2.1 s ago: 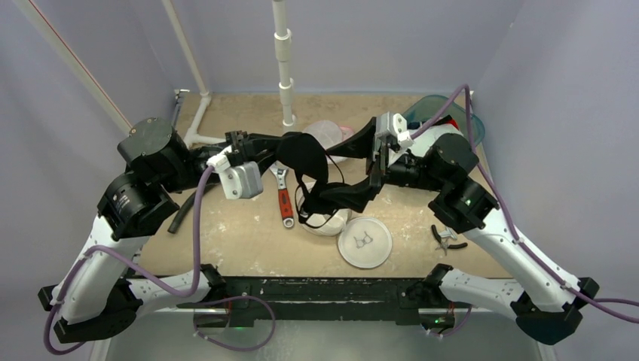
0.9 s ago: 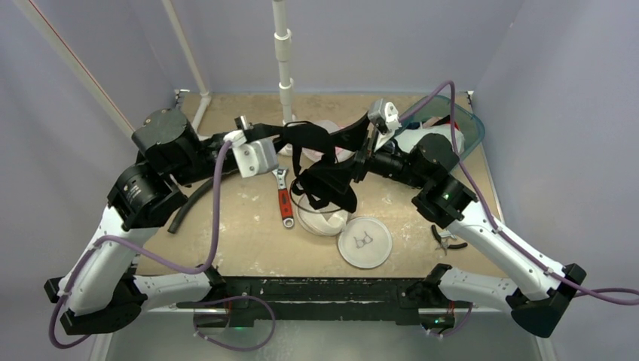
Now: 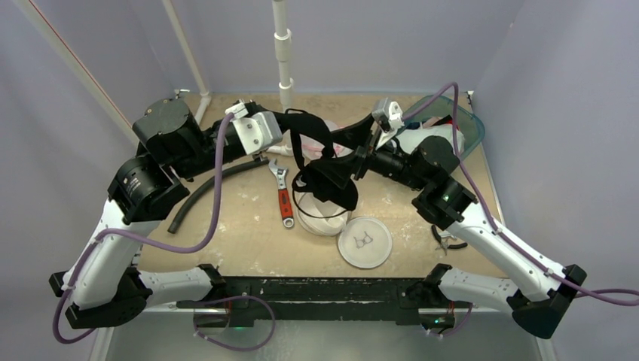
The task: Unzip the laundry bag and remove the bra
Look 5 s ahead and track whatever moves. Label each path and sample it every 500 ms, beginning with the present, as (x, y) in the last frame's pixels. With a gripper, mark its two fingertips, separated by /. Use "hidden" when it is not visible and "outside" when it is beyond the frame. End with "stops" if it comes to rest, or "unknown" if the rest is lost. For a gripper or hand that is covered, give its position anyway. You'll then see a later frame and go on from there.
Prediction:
black bra: (316, 166) (319, 160) (342, 147) (359, 128) (395, 121) (409, 109) (414, 109) (415, 130) (415, 145) (422, 145) (424, 138)
robot's left gripper: (301, 115)/(302, 117) (299, 117)/(302, 123) (268, 130)/(288, 168) (246, 162)/(270, 196) (259, 170)/(283, 198) (268, 176)/(290, 204) (274, 182)/(294, 209) (276, 184)/(296, 211) (282, 188)/(301, 214) stops
robot's right gripper: (312, 159)/(325, 134) (317, 145)/(317, 145) (336, 122)/(336, 122) (364, 112)/(364, 112) (417, 87)/(417, 87) (412, 86)/(412, 86) (421, 86)/(421, 86) (425, 92)/(425, 92) (421, 128)/(428, 134) (429, 123)/(448, 139) (435, 130)/(450, 142)

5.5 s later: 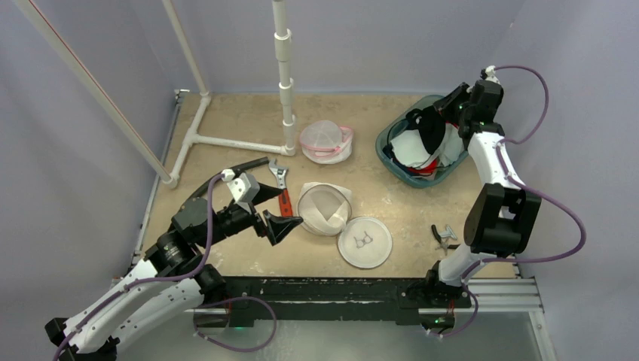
black bra: (427, 131) (431, 141) (429, 143) (425, 137) (418, 132) (414, 133) (417, 134) (417, 134) (417, 134) (417, 133) (424, 127)
robot's left gripper: (285, 191)/(303, 217) (287, 191)/(304, 218) (287, 194)/(304, 220) (289, 197)/(306, 222) (292, 197)/(309, 221) (295, 199)/(311, 222) (295, 199)/(310, 223) (296, 200)/(312, 223) (299, 201)/(316, 222) stops
robot's right gripper: (436, 103)/(440, 107) (431, 126)/(452, 143) (433, 135)/(450, 152) (434, 142)/(435, 143) (429, 121)/(429, 121) (419, 140)/(434, 154) (438, 140)/(445, 160) (447, 136)/(443, 156) (450, 137)/(446, 157) (448, 139)/(446, 150) (447, 139)/(447, 139)

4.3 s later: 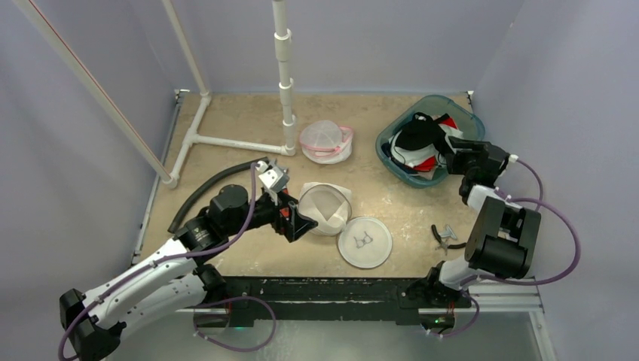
black bra: (417, 134) (417, 132) (437, 119) (440, 127) (452, 135) stops
robot's left gripper: (300, 202)/(317, 222) (302, 202)/(320, 222) (302, 202)/(320, 222) (303, 201)/(321, 221) (303, 200)/(320, 221) (302, 198)/(318, 220) (279, 191)/(305, 199) (284, 217)/(306, 222) (333, 246)/(352, 275) (356, 251)/(361, 275) (363, 254)/(366, 275)
robot's right gripper: (451, 137)/(448, 152) (445, 142)/(445, 144) (464, 108)/(464, 108) (456, 116)/(461, 123) (468, 93)/(481, 110) (440, 123)/(451, 133) (378, 127)/(392, 126) (368, 194)/(383, 196) (387, 200)/(401, 211) (398, 183)/(412, 195) (406, 186)/(420, 198)

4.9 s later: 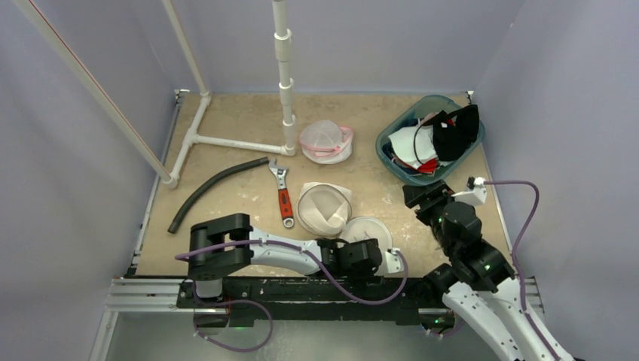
white round laundry bag with bra logo lid: (343, 225) (344, 225) (339, 217) (339, 217) (339, 217) (339, 215) (336, 213) (330, 204) (323, 197) (314, 198) (310, 198)
robot's left gripper: (362, 253)/(365, 275) (369, 267)/(369, 268) (373, 248)/(373, 249) (366, 243)/(372, 260) (364, 245)/(368, 258) (367, 250)/(367, 251) (367, 238)/(367, 239) (348, 202)/(348, 203) (311, 183)/(311, 183) (283, 190)/(284, 190) (277, 190)/(278, 190)
robot's right gripper: (405, 186)/(419, 197) (407, 187)/(420, 198) (406, 186)/(420, 197) (405, 186)/(420, 197) (404, 186)/(419, 197) (405, 186)/(419, 197) (402, 182)/(419, 192) (396, 174)/(414, 181) (369, 193)/(384, 196) (350, 199)/(361, 203) (329, 206)/(338, 211)

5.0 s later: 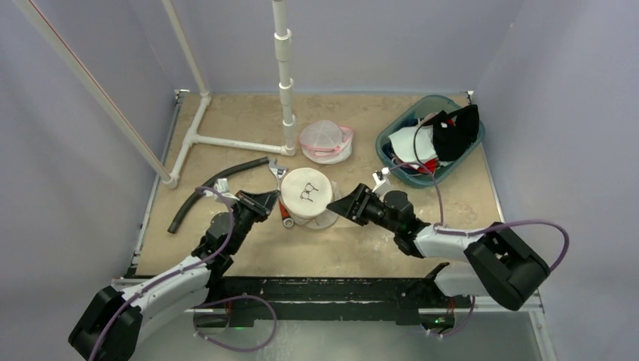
white round laundry bag with bra logo lid: (310, 198) (309, 200) (314, 201) (332, 210) stops
robot's left gripper: (277, 190)/(277, 190) (276, 194)/(277, 194) (277, 200)/(278, 200) (279, 203)/(280, 203) (284, 206)/(285, 206) (287, 204)/(288, 203) (279, 198)/(281, 198) (270, 203)/(272, 202) (264, 198)/(267, 198) (259, 190)/(265, 190) (256, 180)/(263, 180)
robot's right gripper: (327, 205)/(337, 210) (318, 204)/(323, 207) (332, 206)/(333, 206) (354, 219)/(355, 219) (350, 218)/(353, 219) (352, 196)/(367, 199) (334, 201)/(340, 201) (333, 210)/(340, 210) (333, 205)/(342, 204) (334, 190)/(346, 186) (336, 134)/(350, 136)

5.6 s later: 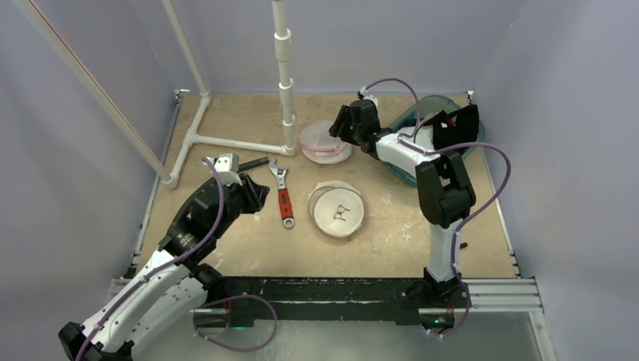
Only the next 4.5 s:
pink-trimmed mesh laundry bag: (326, 143) (326, 142) (327, 141) (334, 152) (334, 155) (334, 156) (334, 156) (333, 155) (328, 149) (329, 151)
robot's left gripper: (260, 187)/(267, 187) (263, 189)/(270, 189) (263, 189)/(270, 189) (264, 191)/(270, 191) (267, 194)/(273, 194) (275, 198)/(281, 197) (275, 199)/(281, 198) (275, 202)/(281, 201) (273, 203)/(279, 202) (269, 199)/(276, 198)
robot's right gripper: (330, 130)/(343, 135) (327, 143)/(339, 148) (335, 154)/(335, 154) (340, 150)/(340, 150) (343, 151)/(343, 151) (336, 155)/(349, 155) (330, 157)/(342, 155) (337, 173)/(345, 172) (330, 164)/(340, 163) (340, 137)/(368, 135)

